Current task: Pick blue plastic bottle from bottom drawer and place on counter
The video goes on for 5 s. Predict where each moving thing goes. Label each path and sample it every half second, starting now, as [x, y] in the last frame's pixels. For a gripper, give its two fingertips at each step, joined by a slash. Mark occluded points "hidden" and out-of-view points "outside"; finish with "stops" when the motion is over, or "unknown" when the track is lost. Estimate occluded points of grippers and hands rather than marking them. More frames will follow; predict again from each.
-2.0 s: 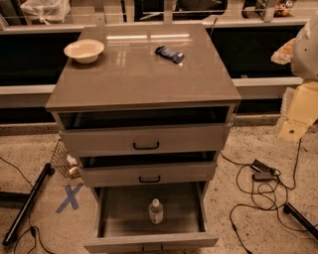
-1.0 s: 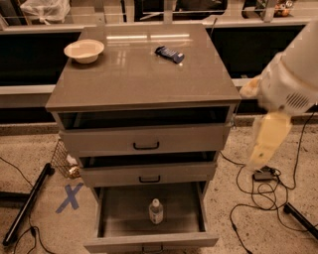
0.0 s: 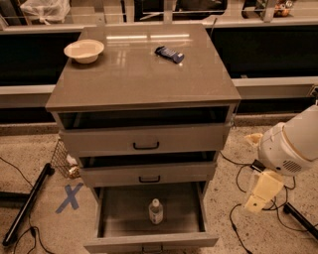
robot gripper: [249, 210]/[245, 138] [227, 214]/[225, 154] [210, 218]/[213, 163] [201, 218]/[212, 165] [192, 214]/[211, 167] [186, 214]/[208, 169] [182, 219]/[201, 174] [170, 227]/[185, 180] [165, 240]/[176, 193] [163, 244]/[175, 198] [160, 237]/[176, 196]

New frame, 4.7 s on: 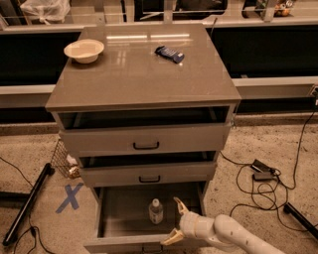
clear plastic bottle with blue label: [156, 212] [156, 212] [156, 212] [156, 212] [156, 211] [155, 210] [157, 208] [163, 205] [175, 204] [172, 206] [181, 205]
robot gripper: [162, 243]/[174, 198] [159, 233]/[177, 195] [154, 229]/[175, 194] [150, 228]/[172, 194] [149, 223]/[167, 196] [149, 217]/[161, 199] [153, 213]/[161, 197] [160, 211]/[167, 194] [173, 210]/[177, 191] [172, 213]/[175, 193] [182, 213]/[183, 192]

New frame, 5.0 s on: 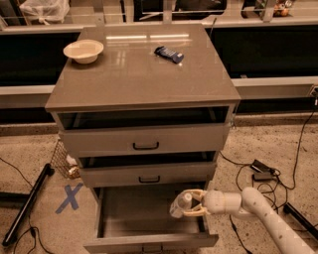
clear plastic bottle with blue label: [181, 205] [204, 204] [214, 199] [218, 195] [226, 193] [245, 166] [244, 134] [235, 105] [230, 86] [224, 71] [215, 66]
robot gripper: [182, 213]/[183, 192] [209, 213]/[206, 189] [219, 210]/[215, 185] [223, 207]/[219, 180] [232, 205]/[228, 177] [253, 179]/[245, 147] [251, 143]/[245, 115] [240, 110]/[237, 86] [234, 89]/[234, 67] [227, 73]/[228, 53] [216, 65]/[219, 47]

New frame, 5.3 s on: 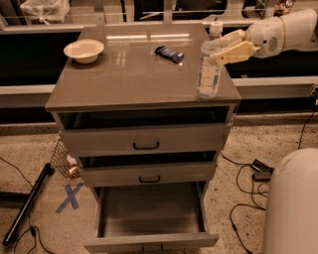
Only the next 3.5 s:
clear plastic bottle with blue label: [210, 63] [205, 54] [203, 52] [202, 53] [200, 54] [198, 54] stops
robot gripper: [210, 59]/[213, 44] [205, 50]/[210, 37] [202, 49]/[208, 36] [199, 50]/[206, 37] [197, 50]/[204, 38] [196, 51]/[203, 37] [195, 55]/[205, 33] [202, 58]/[210, 31]

